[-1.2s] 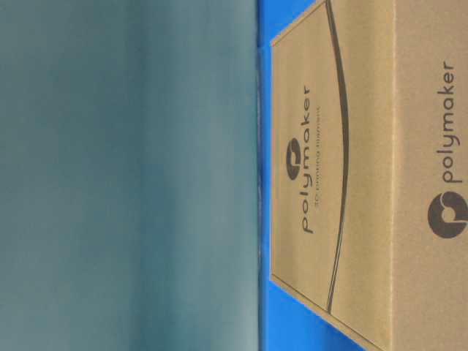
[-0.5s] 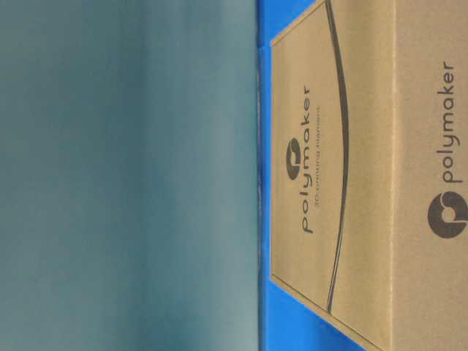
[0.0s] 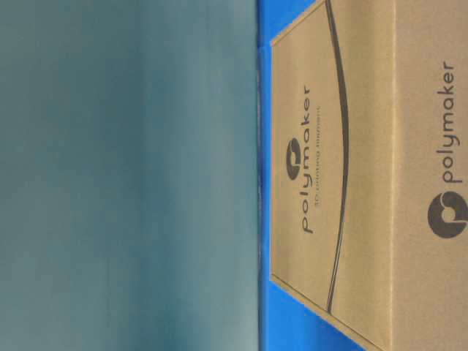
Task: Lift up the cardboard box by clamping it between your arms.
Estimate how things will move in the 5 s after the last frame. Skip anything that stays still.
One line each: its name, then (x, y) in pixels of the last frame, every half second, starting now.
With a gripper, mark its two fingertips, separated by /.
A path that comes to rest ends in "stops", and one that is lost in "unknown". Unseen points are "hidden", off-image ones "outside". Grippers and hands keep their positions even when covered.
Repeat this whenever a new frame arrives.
brown Polymaker cardboard box: (380, 168) (380, 164) (380, 160) (379, 168) (372, 175) (311, 167) (137, 165) (46, 159) (95, 158) (173, 159) (303, 157)
left gripper: outside outside (338, 300)/(369, 316) (337, 307)/(368, 325) (321, 315)/(348, 335) (249, 316)/(264, 337) (98, 321)/(95, 343) outside outside (132, 311)/(132, 336) (242, 304)/(260, 326)
right gripper: outside outside outside (334, 11)/(362, 1) (321, 20)/(346, 2) (249, 15)/(265, 0) outside outside outside outside (238, 3)/(257, 0)

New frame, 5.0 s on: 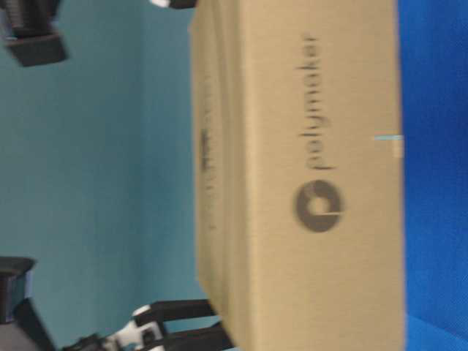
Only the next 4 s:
brown Polymaker cardboard box: (303, 157) (361, 161) (373, 164) (381, 170) stops
left gripper: (241, 304)/(260, 326) (300, 307)/(325, 326) (325, 307)/(354, 324) (337, 315)/(366, 334) (333, 326)/(363, 347) outside outside outside outside
right gripper: (238, 3)/(256, 0) (295, 9)/(320, 0) (324, 13)/(351, 0) (335, 12)/(364, 0) (333, 0)/(362, 0) outside outside outside outside

